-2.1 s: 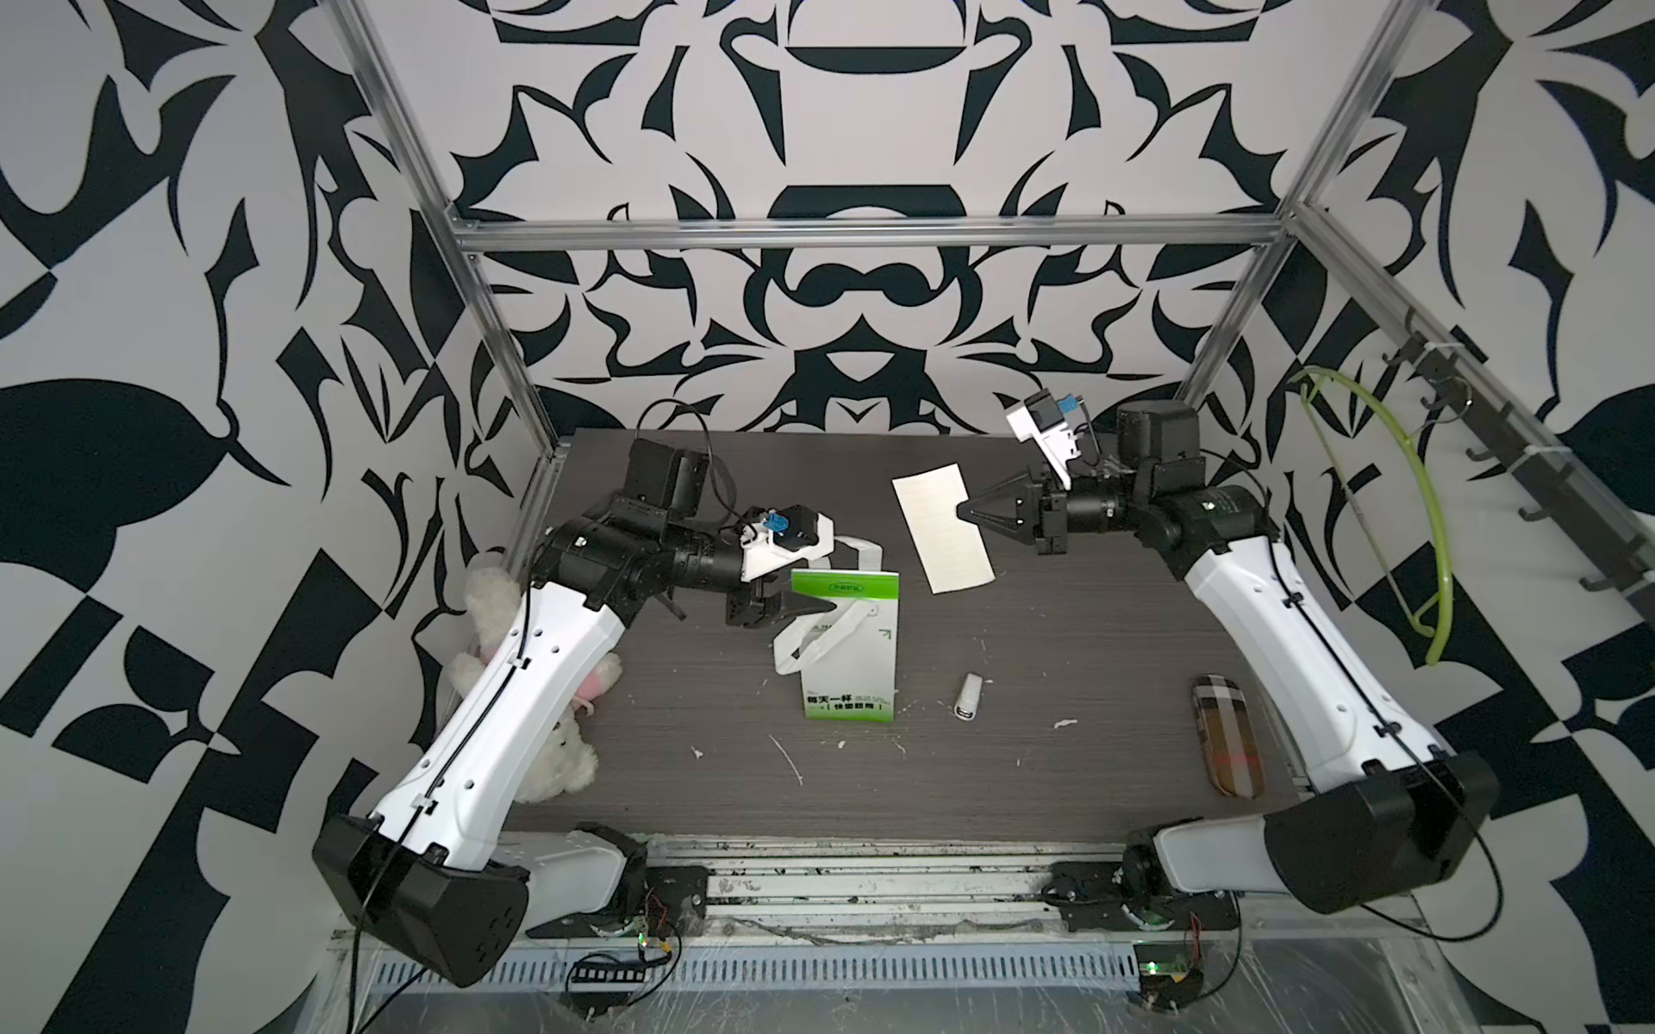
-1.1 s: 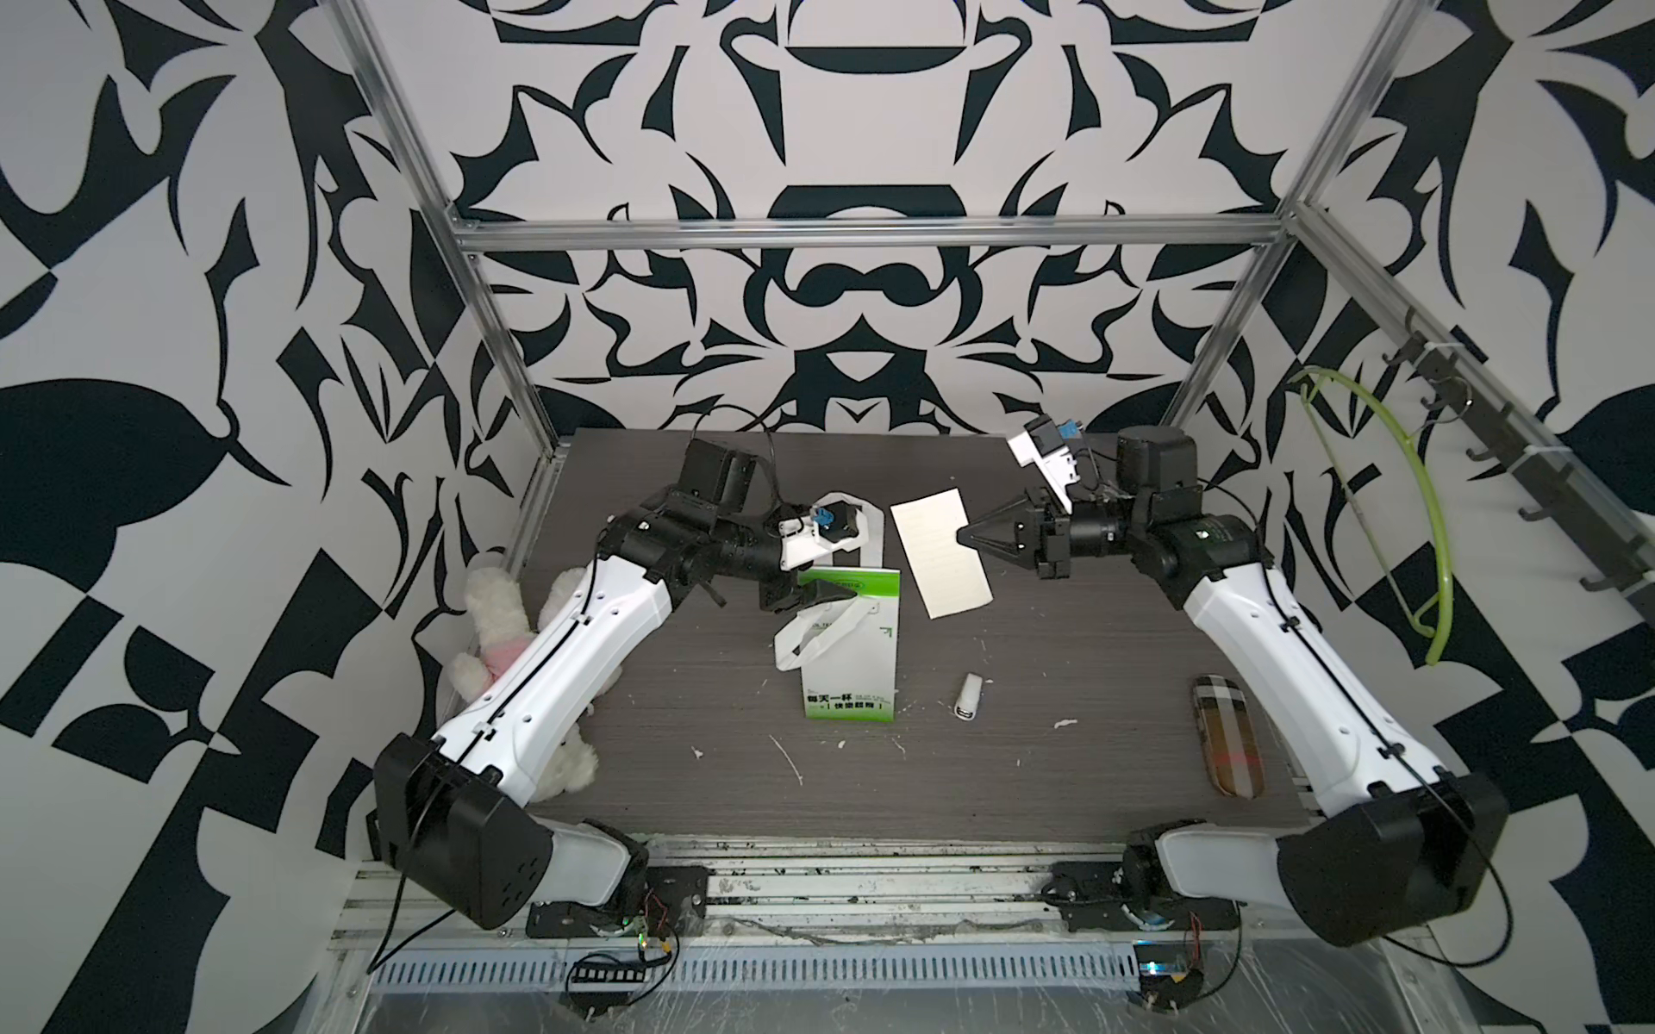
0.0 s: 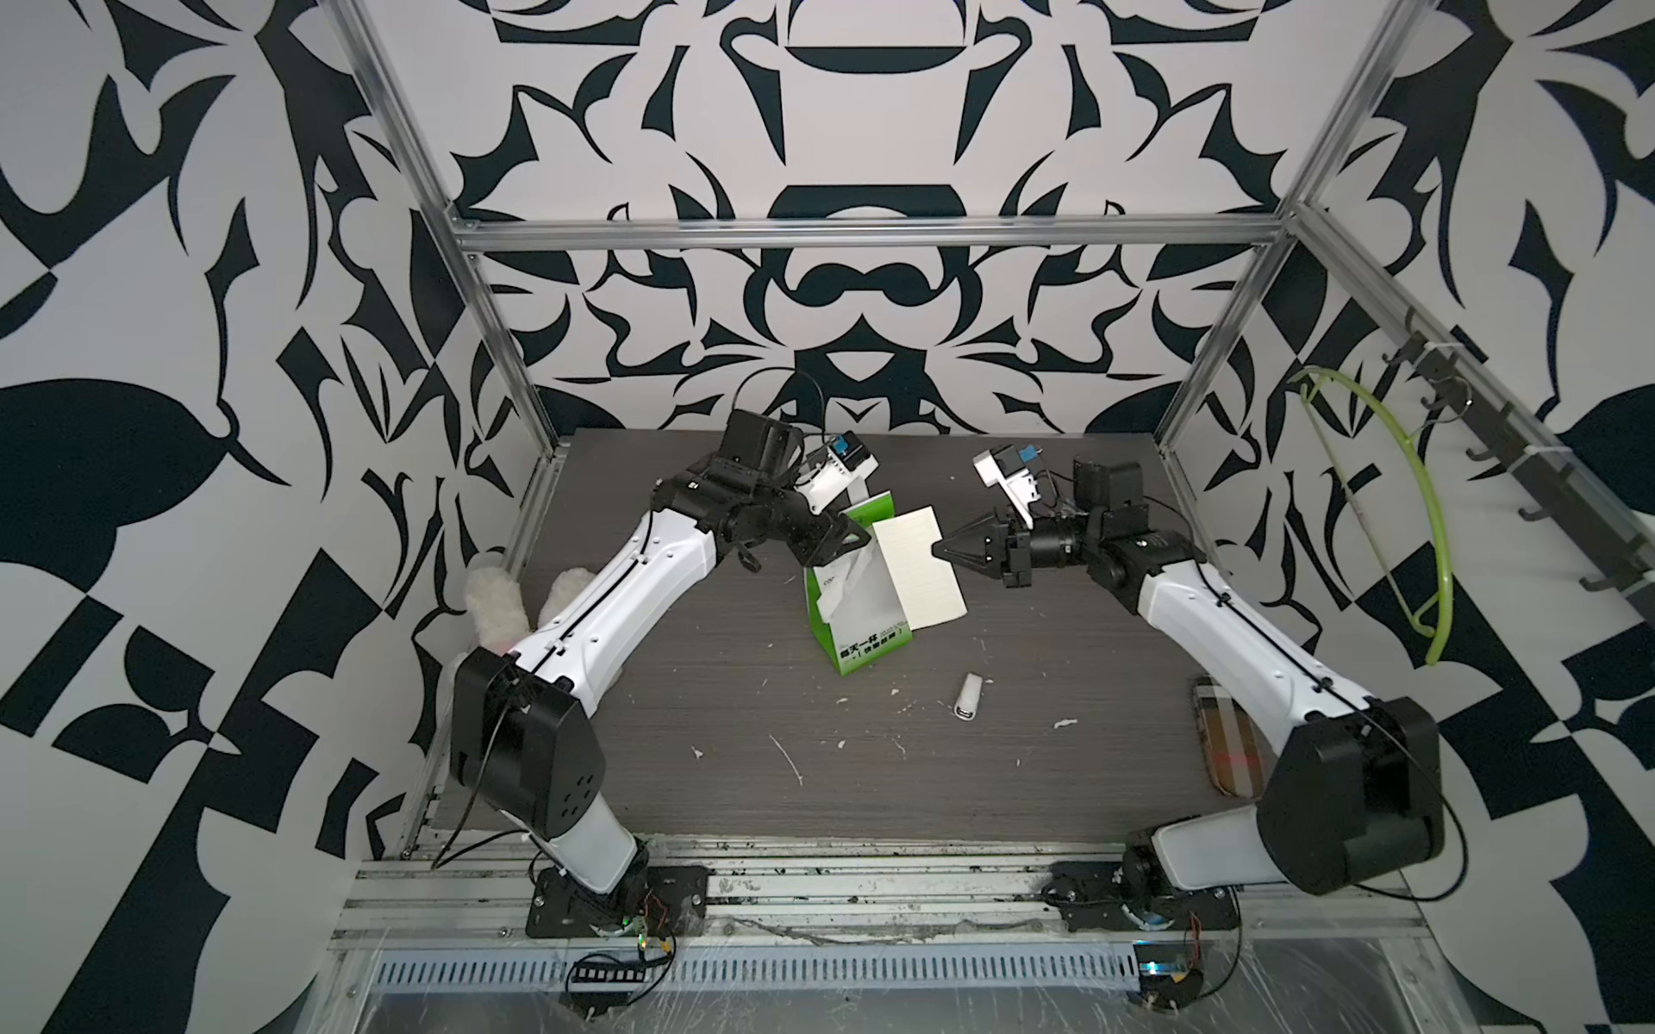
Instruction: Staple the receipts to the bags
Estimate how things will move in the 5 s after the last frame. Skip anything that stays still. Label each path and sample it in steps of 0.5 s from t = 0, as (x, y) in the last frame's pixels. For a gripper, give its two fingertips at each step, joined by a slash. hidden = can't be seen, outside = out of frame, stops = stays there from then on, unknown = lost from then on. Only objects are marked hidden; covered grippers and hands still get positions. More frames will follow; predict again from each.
cream paper receipt: (918, 569) (913, 558) (892, 569) (889, 566) stops
robot's right gripper: (933, 553)/(933, 553) (927, 545)/(927, 545) (908, 557)/(908, 557) (906, 547)/(906, 547) (901, 558)/(901, 558) stops

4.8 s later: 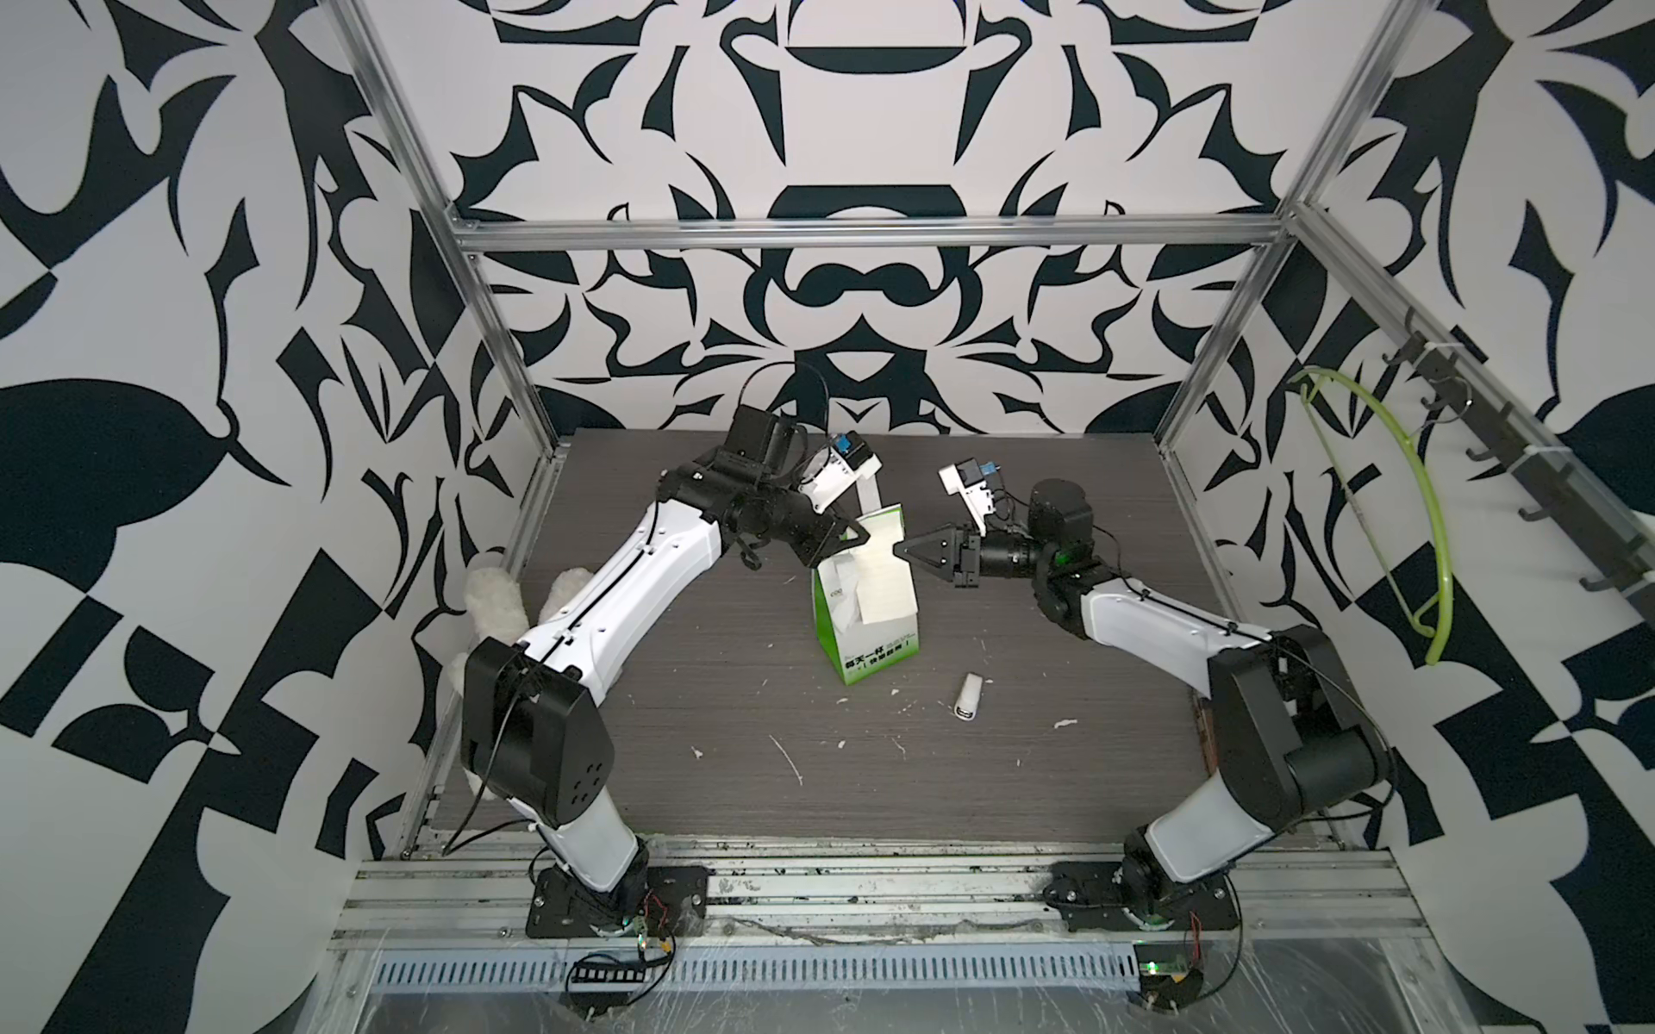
small white stapler: (967, 695) (967, 695) (967, 694) (968, 688) (969, 682) (952, 566) (927, 463) (908, 457) (897, 456) (893, 462) (888, 474)
robot's right gripper: (896, 554)/(896, 554) (954, 547)/(970, 546) (968, 674)/(995, 685) (959, 694)/(986, 708) (963, 688)/(974, 695) (954, 525)/(966, 529) (910, 460)/(922, 461) (902, 453)/(913, 452) (896, 456)/(908, 455) (888, 463)/(899, 461) (885, 473)/(896, 471)

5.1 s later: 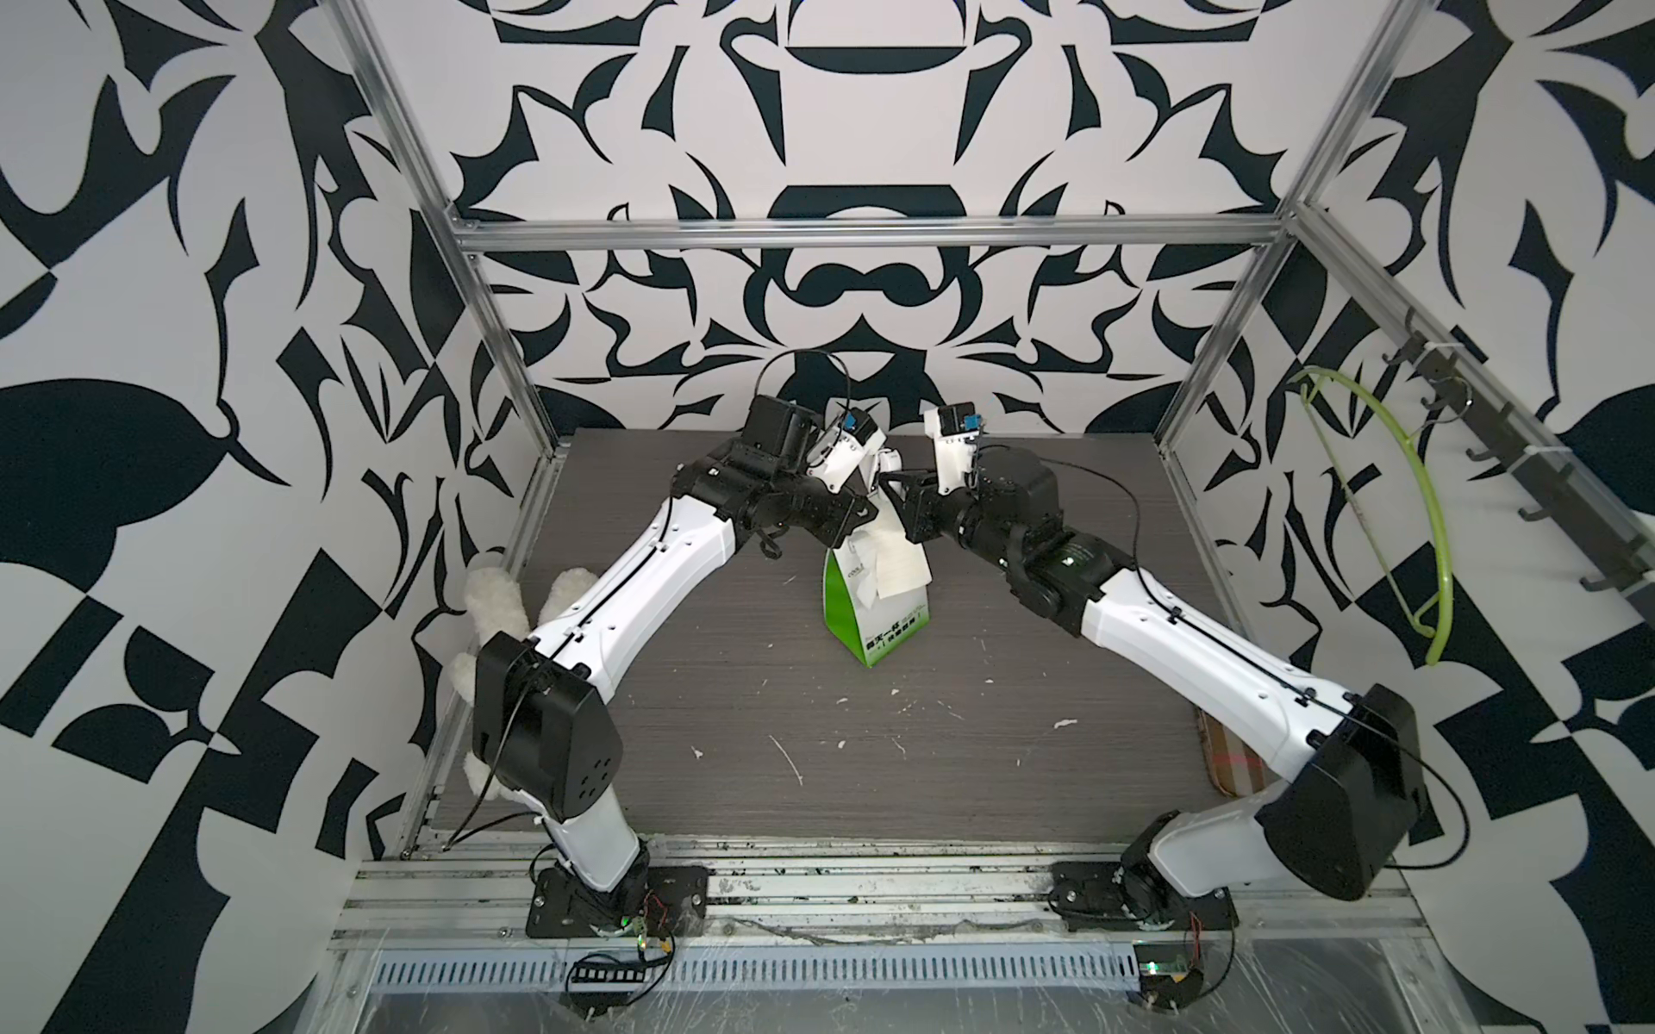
small white stapler: (887, 476) (886, 485) (887, 498) (895, 523) (900, 527) (900, 527) (897, 527) (897, 527) (897, 527) (895, 512) (897, 495)
robot's right gripper: (883, 476)/(894, 474) (883, 491)/(895, 488) (921, 477)/(949, 459) (940, 533)/(944, 490) (909, 558)/(903, 504) (893, 560)/(887, 512) (889, 556)/(885, 521) (887, 556)/(884, 530) (886, 551)/(885, 535) (913, 535)/(932, 491) (901, 516)/(930, 494)

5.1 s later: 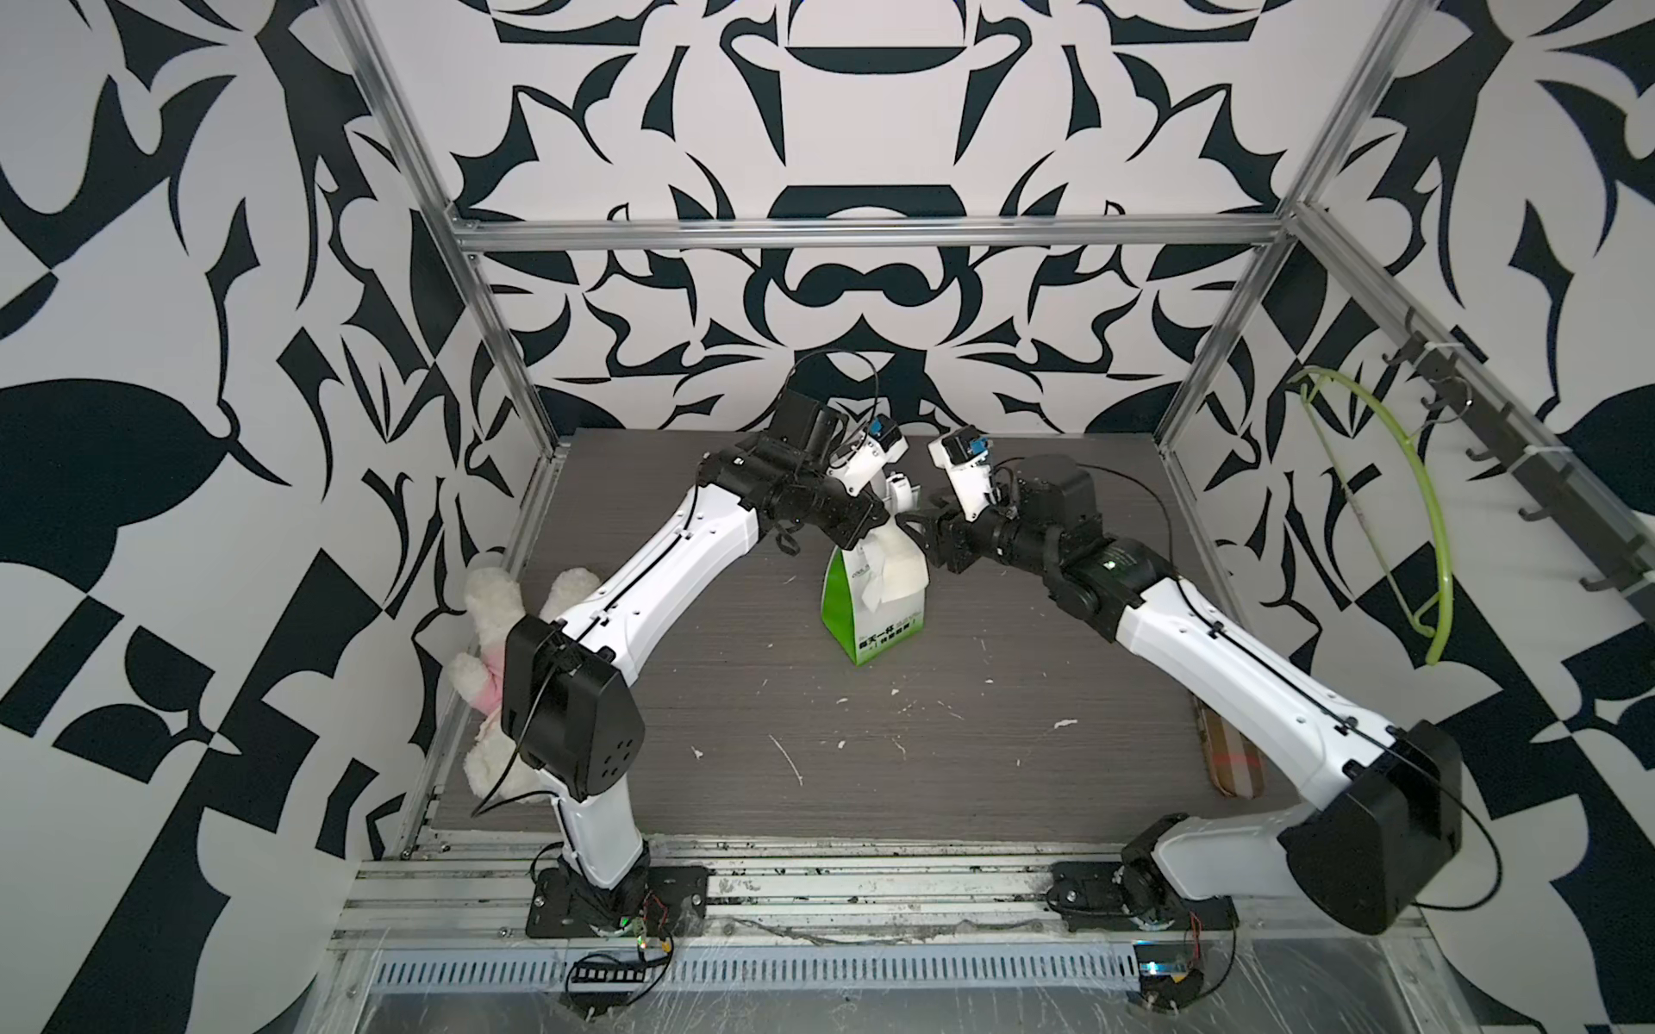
small white stapler: (897, 491) (897, 489) (909, 473) (1002, 473) (1024, 545) (1024, 571) (1026, 605) (1016, 621) stops
robot's left gripper: (884, 516)/(886, 518) (885, 517)/(887, 519) (885, 517)/(887, 519) (880, 510)/(891, 523) (873, 498)/(896, 527) (863, 486)/(887, 517) (751, 508)/(784, 526) (654, 558)/(693, 554) (592, 598)/(649, 583) (600, 603)/(654, 592) (590, 589)/(654, 574)
robot's right gripper: (898, 515)/(928, 495) (888, 508)/(913, 492) (907, 478)/(915, 473) (995, 459)/(1006, 458) (1027, 553)/(1036, 554) (1026, 560)/(1036, 561) (1028, 597)/(1037, 599) (1013, 611)/(1022, 613) (1044, 586)/(1092, 594) (1058, 588)/(1108, 591) (1050, 601)/(1098, 603)

